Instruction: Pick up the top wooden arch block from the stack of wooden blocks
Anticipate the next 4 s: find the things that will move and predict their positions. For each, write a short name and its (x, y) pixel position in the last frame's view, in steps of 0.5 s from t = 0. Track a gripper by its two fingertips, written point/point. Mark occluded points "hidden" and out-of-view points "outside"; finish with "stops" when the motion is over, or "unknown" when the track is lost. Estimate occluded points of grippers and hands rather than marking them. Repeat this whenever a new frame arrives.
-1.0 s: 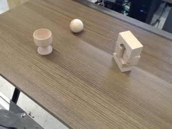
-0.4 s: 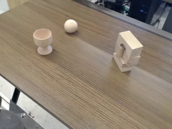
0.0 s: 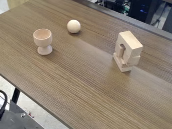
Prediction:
wooden arch block: (130, 45) (130, 45) (130, 45) (130, 45) (131, 46) (129, 42) (123, 34) (117, 26) (114, 22)
black robot gripper: outside (116, 18)/(139, 18) (119, 31)/(142, 32) (120, 39)/(143, 41) (122, 45)/(141, 44) (121, 42)/(137, 40) (115, 35)/(130, 33) (110, 27)/(123, 25) (107, 23)/(119, 20)

